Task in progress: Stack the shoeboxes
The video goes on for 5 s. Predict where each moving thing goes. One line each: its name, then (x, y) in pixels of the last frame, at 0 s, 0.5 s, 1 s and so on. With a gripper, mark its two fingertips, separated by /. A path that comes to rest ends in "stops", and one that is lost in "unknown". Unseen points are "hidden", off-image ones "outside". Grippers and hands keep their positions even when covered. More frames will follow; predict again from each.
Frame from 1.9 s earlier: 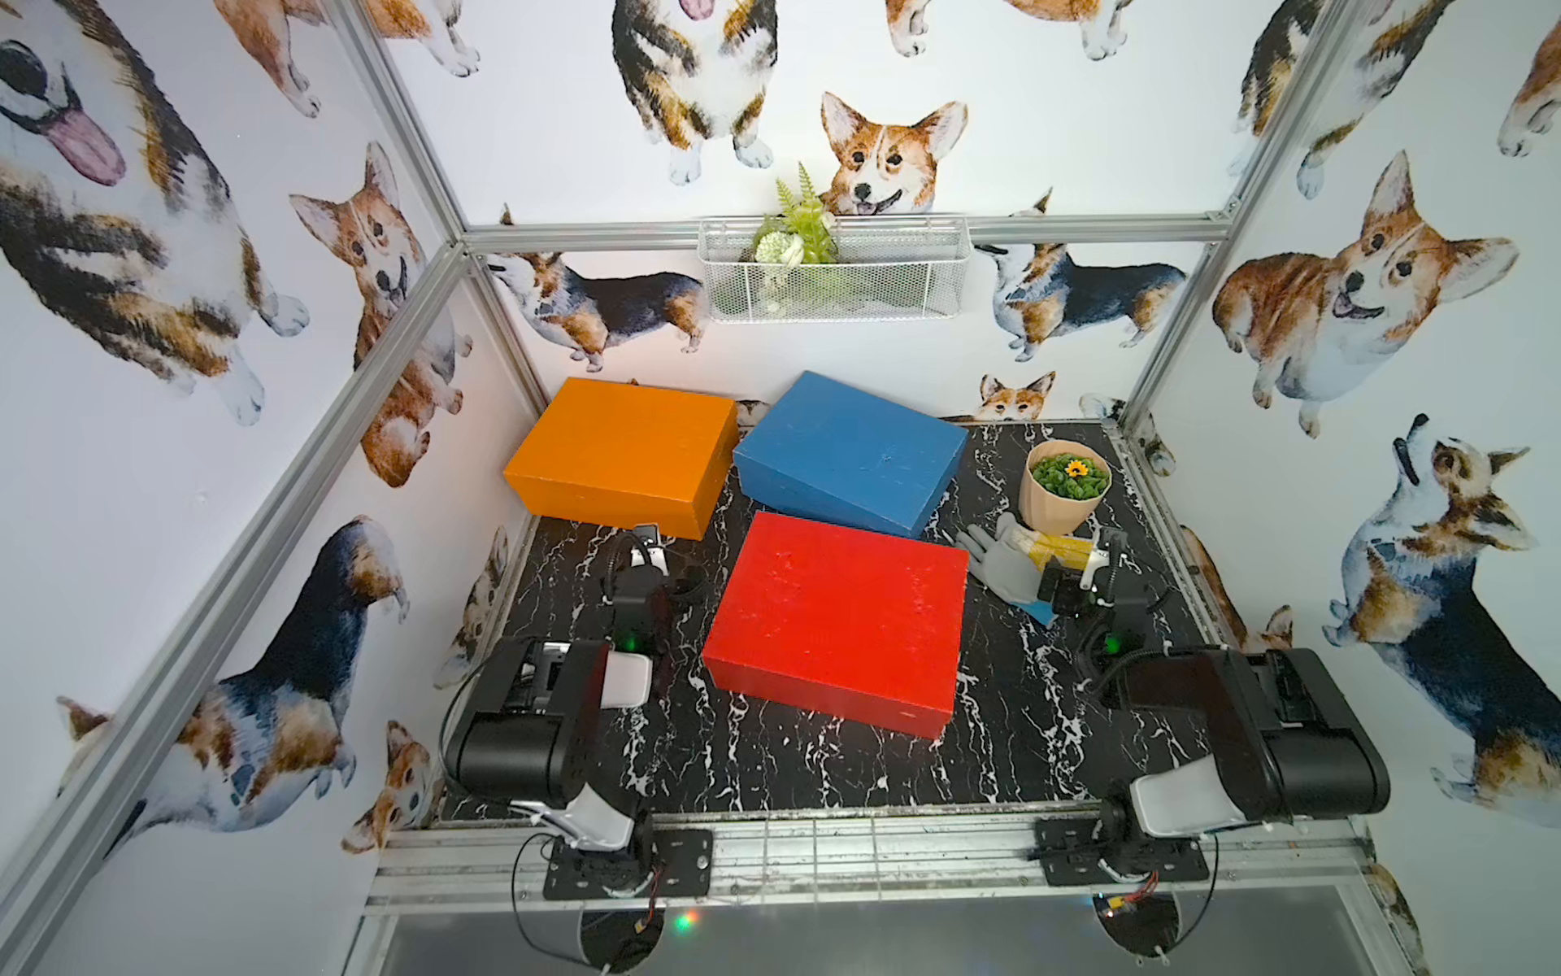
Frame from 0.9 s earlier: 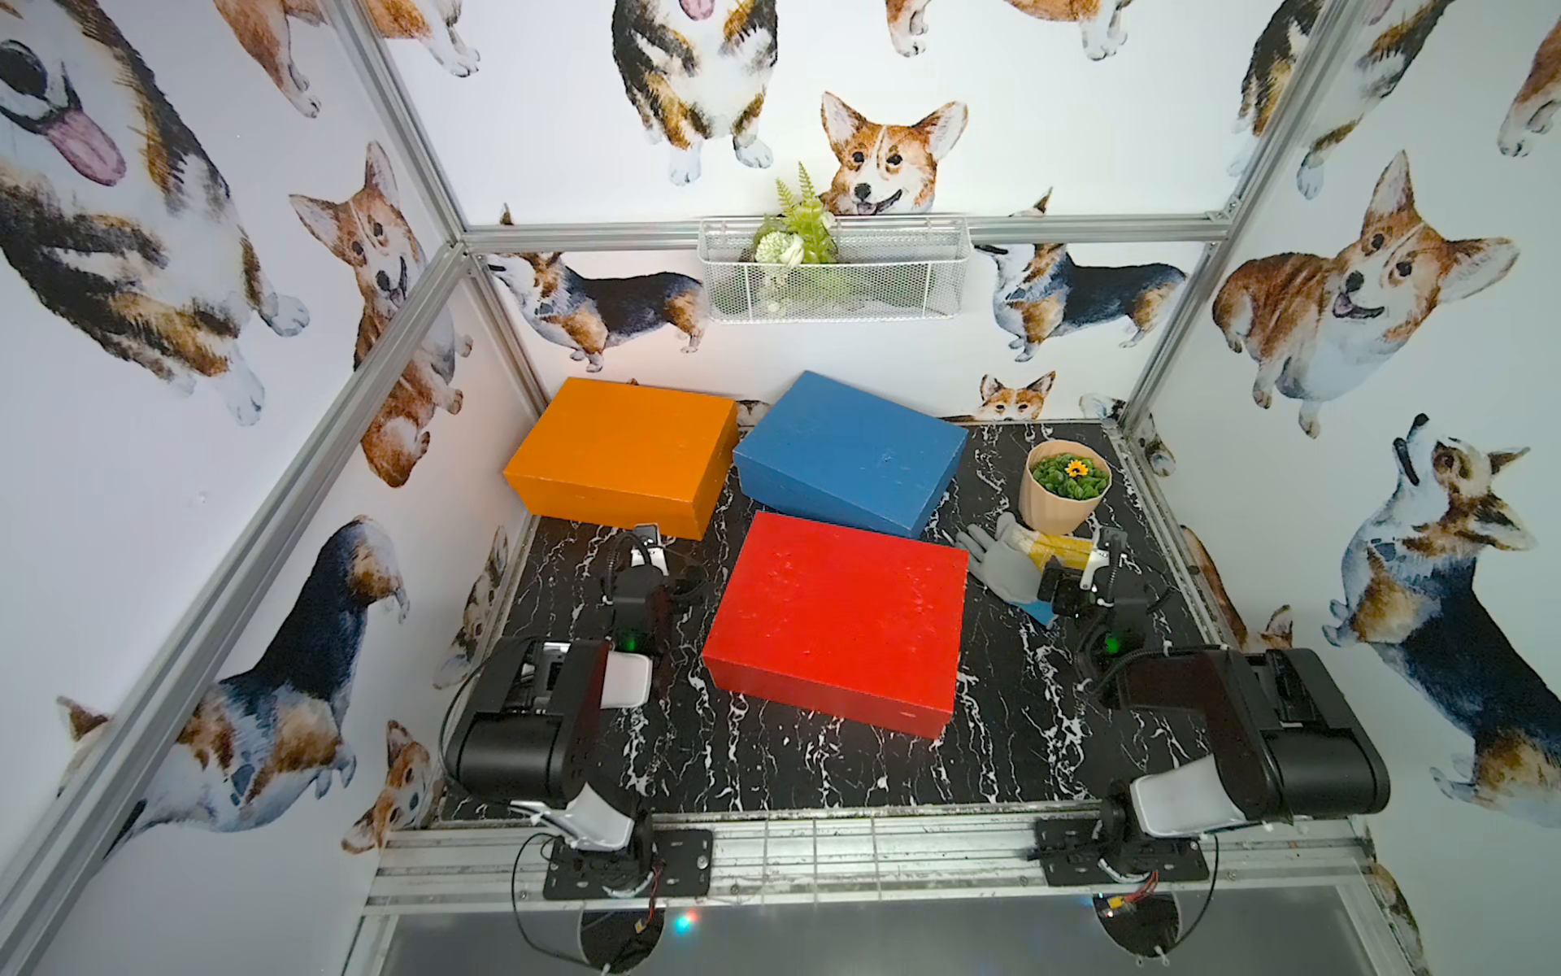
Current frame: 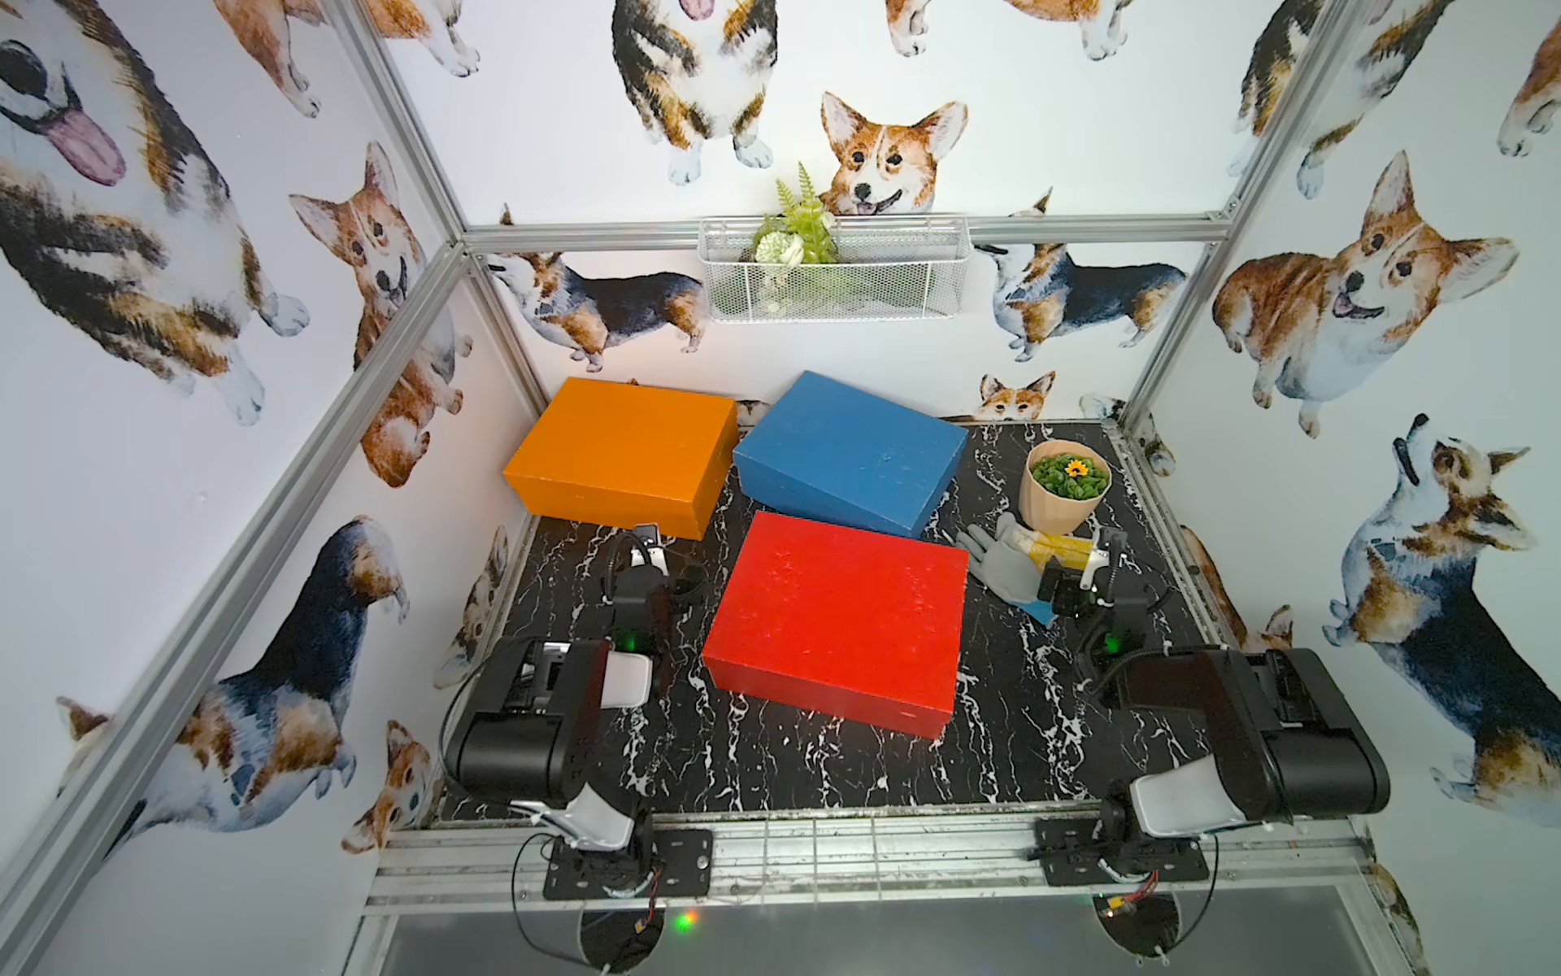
robot's left gripper: (627, 562)/(686, 557) (627, 562)/(686, 557) (627, 562)/(686, 558) (618, 543)/(682, 537) (584, 561)/(648, 538) (634, 473)/(694, 456) (714, 417)/(760, 405) (753, 423)/(799, 417) (742, 436)/(788, 430) (741, 442)/(783, 437) (744, 476)/(787, 468)
robot's right gripper: (1054, 559)/(1115, 569) (1054, 559)/(1115, 569) (1054, 559)/(1115, 569) (1053, 559)/(1114, 569) (1122, 494)/(1184, 528) (1075, 483)/(1120, 522) (998, 473)/(1038, 505) (963, 491)/(998, 518) (937, 488)/(971, 513) (932, 486)/(965, 509) (967, 469)/(1001, 496)

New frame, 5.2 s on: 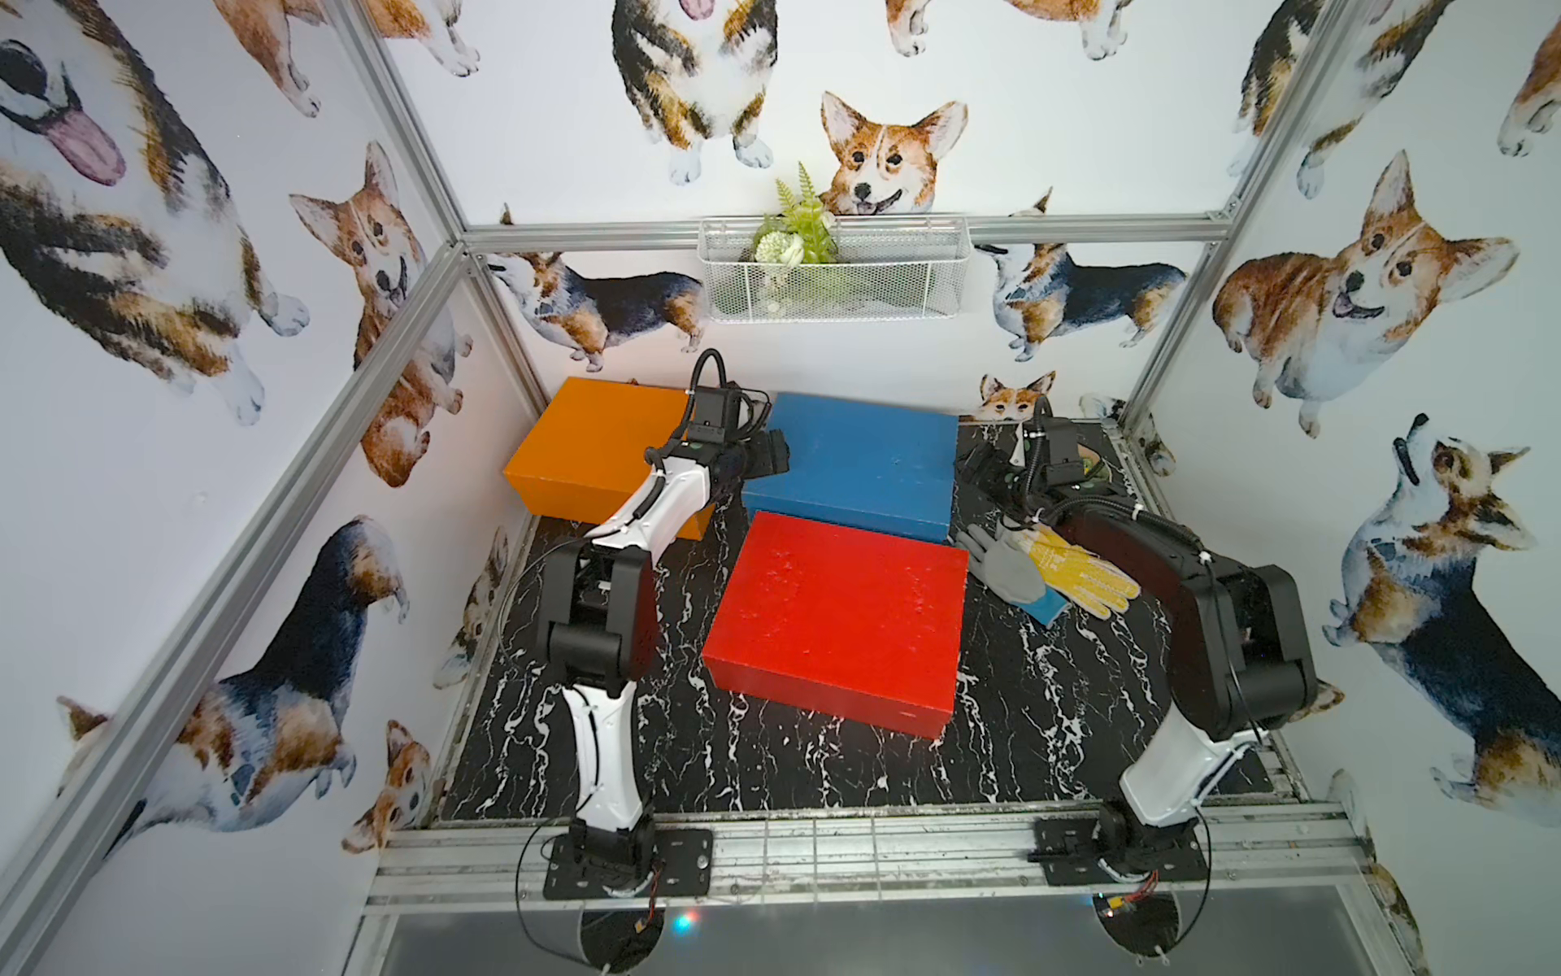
robot's left gripper: (743, 459)/(787, 450) (757, 462)/(796, 452) (755, 487)/(795, 477) (758, 495)/(799, 484) (728, 477)/(780, 464) (680, 589)/(735, 574) (688, 619)/(741, 602) (724, 617)/(772, 602) (721, 624)/(772, 611) (739, 622)/(784, 605) (753, 616)/(795, 601)
robot's right gripper: (959, 462)/(991, 488) (939, 468)/(967, 490) (945, 464)/(972, 486) (946, 463)/(974, 486) (970, 441)/(1011, 472) (989, 539)/(1031, 570) (948, 587)/(992, 615) (929, 574)/(967, 601) (948, 565)/(985, 596) (957, 569)/(998, 601) (923, 574)/(956, 596)

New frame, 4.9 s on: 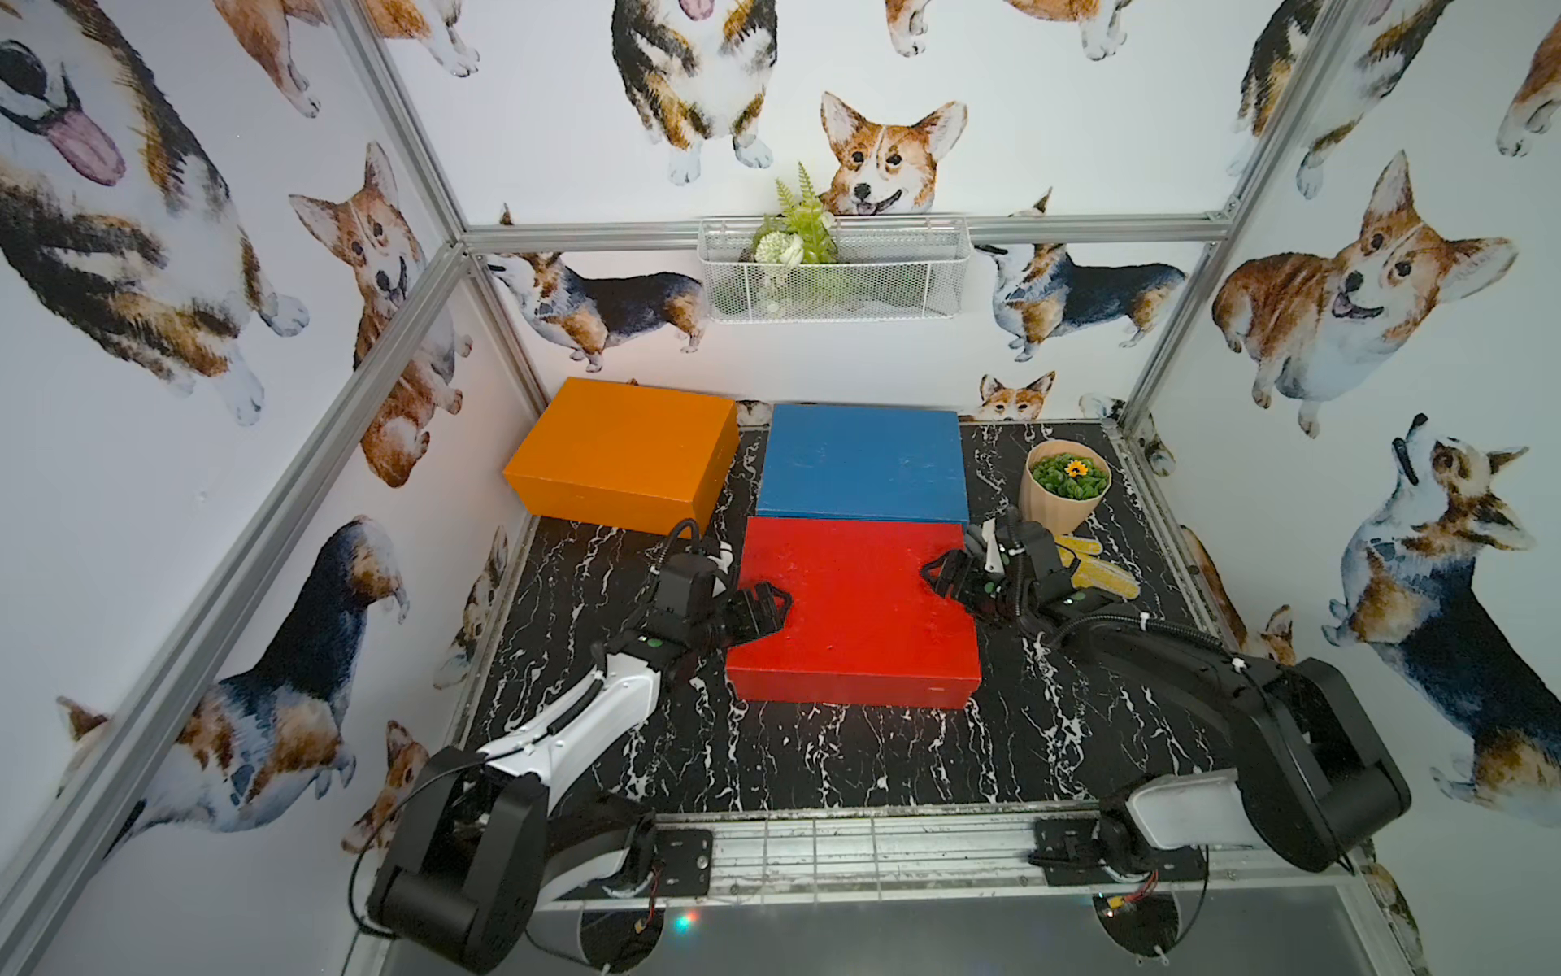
red shoebox: (854, 610) (871, 610) (875, 520) (859, 449) (856, 456) (856, 447) stops
robot's left gripper: (752, 614)/(793, 599) (759, 608)/(807, 596) (753, 517)/(808, 502) (754, 444)/(801, 423) (759, 447)/(799, 425) (754, 446)/(795, 420) (721, 448)/(766, 421) (707, 539)/(753, 516) (714, 518)/(759, 495) (720, 506)/(764, 483) (690, 455)/(734, 430)
robot's right gripper: (923, 572)/(957, 595) (938, 569)/(973, 592) (946, 476)/(987, 500) (922, 404)/(961, 429) (912, 409)/(949, 430) (921, 392)/(967, 419) (966, 394)/(1016, 422) (960, 508)/(1009, 528) (947, 503)/(993, 523) (950, 493)/(992, 515) (992, 452)/(1033, 480)

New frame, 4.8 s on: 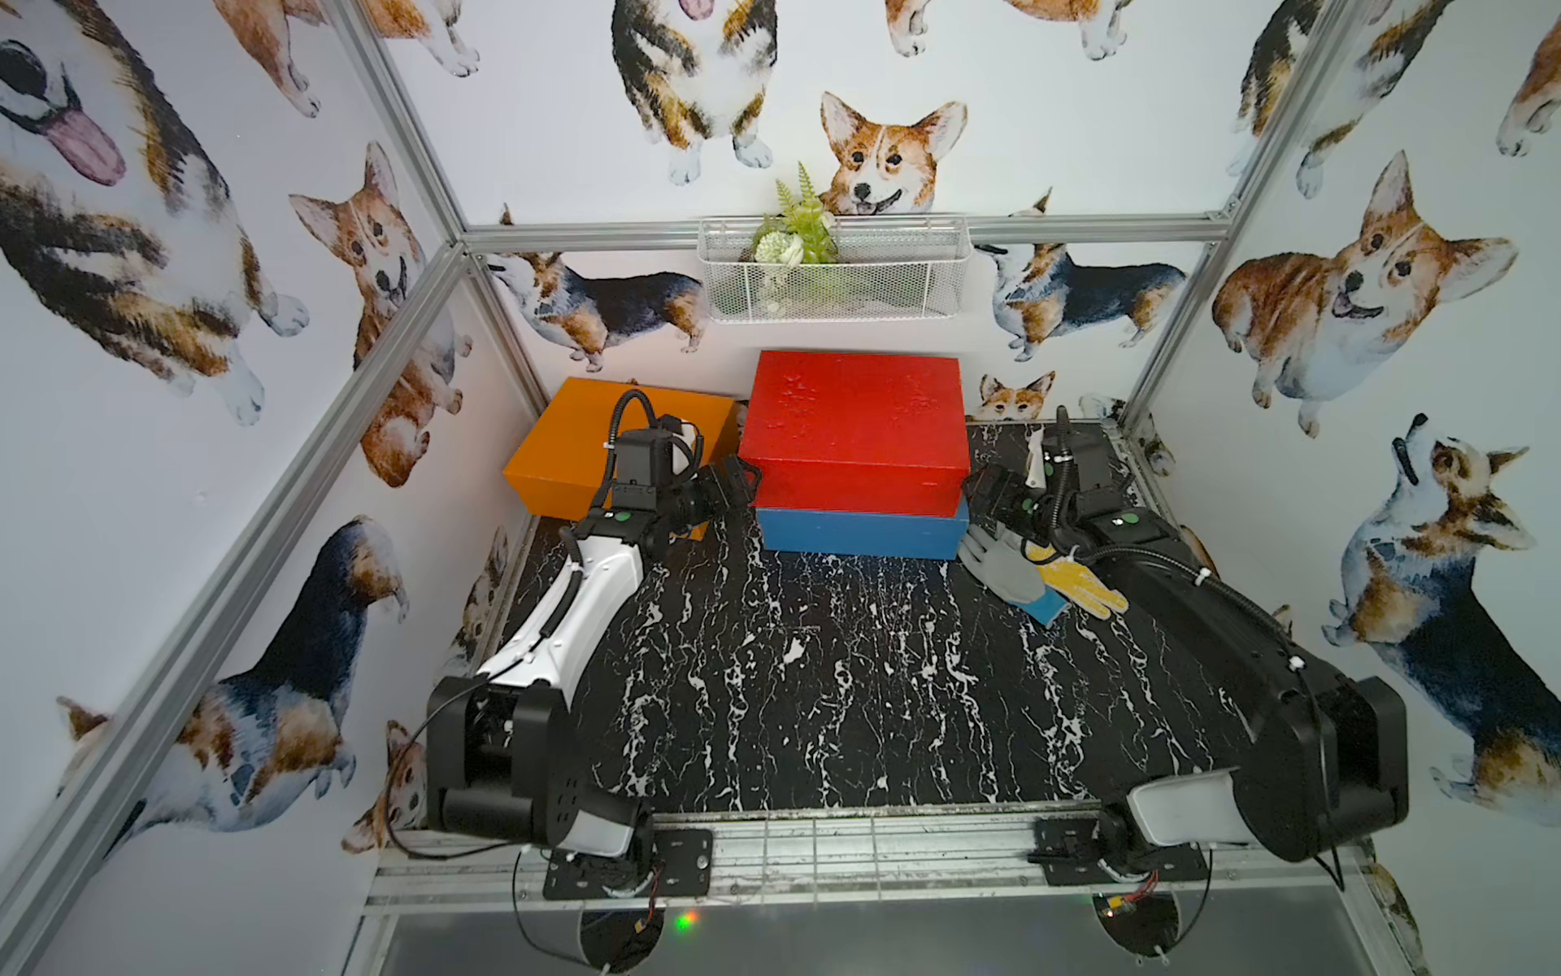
orange shoebox: (627, 459) (627, 459) (627, 459) (627, 459) (627, 459) (627, 459) (627, 459) (629, 468) (629, 513) (624, 562) (623, 564)
robot's left gripper: (712, 494)/(758, 472) (707, 427)/(748, 401) (756, 430)/(796, 406) (761, 440)/(802, 416) (689, 404)/(733, 379) (662, 379)/(711, 365) (669, 393)/(719, 393) (657, 448)/(709, 438) (644, 535)/(700, 515) (585, 597)/(638, 556) (531, 552)/(572, 501)
robot's right gripper: (966, 482)/(1008, 507) (981, 416)/(1021, 444) (953, 417)/(989, 442) (951, 427)/(987, 452) (984, 412)/(1028, 442) (1004, 422)/(1050, 454) (1013, 427)/(1062, 456) (1017, 427)/(1065, 456) (1020, 443)/(1063, 472) (966, 463)/(1013, 484) (857, 518)/(909, 524)

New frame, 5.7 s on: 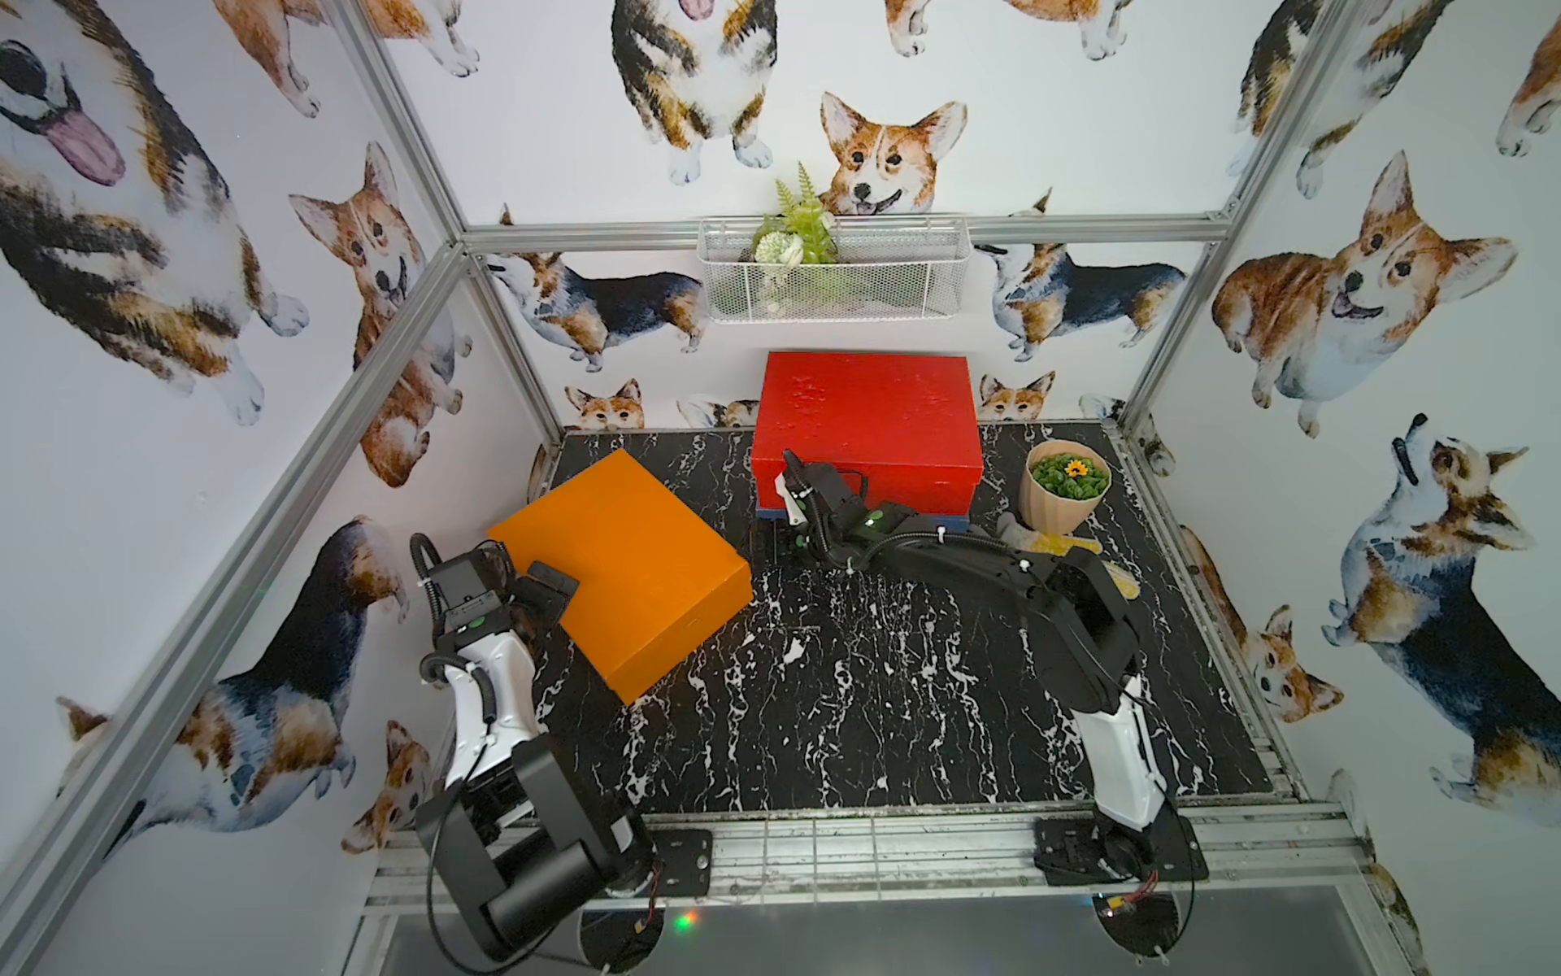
orange shoebox: (622, 566) (631, 563) (639, 561) (639, 561) (633, 561) (628, 557) (619, 568) (617, 571) (621, 572) (640, 580) (659, 588)
robot's left gripper: (534, 636)/(565, 579) (616, 638)/(655, 591) (598, 633)/(649, 586) (554, 497)/(611, 459) (592, 538)/(643, 503) (614, 554)/(663, 520) (600, 528)/(651, 494) (535, 493)/(587, 455) (559, 524)/(610, 490) (618, 549)/(670, 520) (608, 578)/(665, 544)
robot's right gripper: (741, 549)/(786, 551) (724, 573)/(763, 575) (751, 591)/(791, 595) (736, 562)/(770, 580) (721, 552)/(748, 574) (716, 555)/(732, 567) (738, 573)/(748, 582) (744, 564)/(767, 583) (714, 557)/(741, 577) (734, 573)/(761, 593) (769, 582)/(791, 600)

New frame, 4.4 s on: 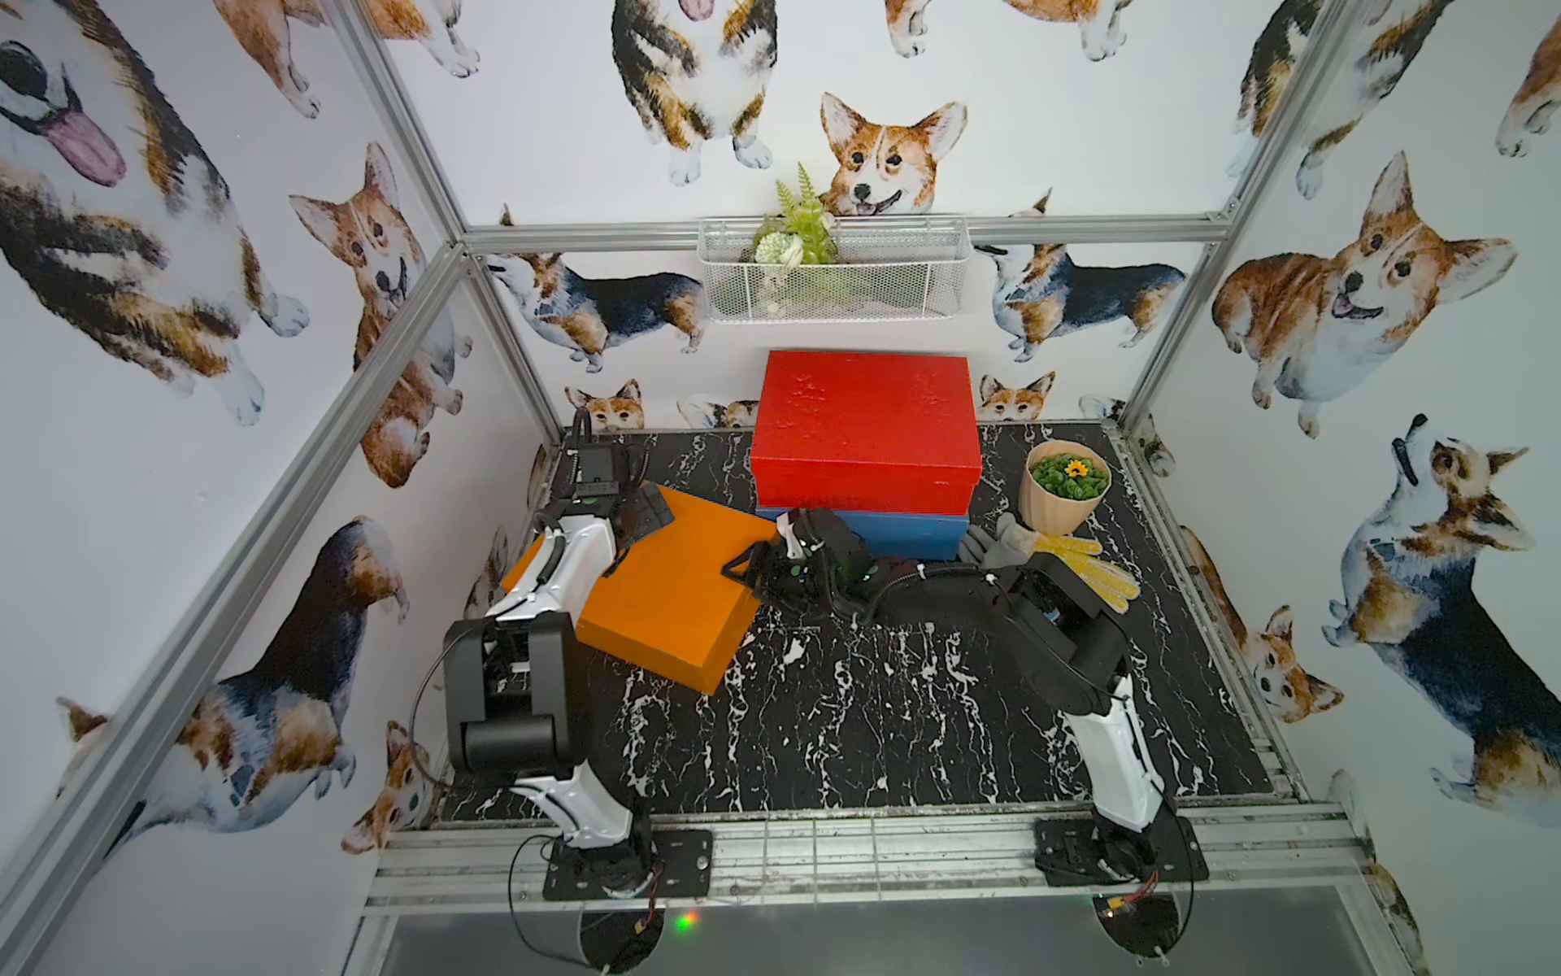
orange shoebox: (637, 578) (655, 587) (663, 590) (684, 601) (736, 628) (797, 641) (830, 641) (839, 640) (850, 635) (859, 628) (867, 621)
robot's left gripper: (606, 542)/(658, 513) (621, 588)/(677, 554) (516, 529)/(563, 484) (540, 553)/(586, 514) (588, 599)/(638, 561) (674, 647)/(727, 618) (731, 633)/(785, 615) (715, 642)/(762, 617) (747, 630)/(790, 609) (751, 625)/(798, 603) (753, 612)/(806, 587)
robot's right gripper: (727, 569)/(754, 589) (766, 584)/(789, 602) (760, 574)/(784, 591) (763, 580)/(787, 597) (820, 605)/(845, 620) (906, 602)/(929, 620) (923, 607)/(952, 625) (929, 609)/(959, 630) (921, 610)/(951, 628) (924, 598)/(958, 616) (942, 590)/(975, 608)

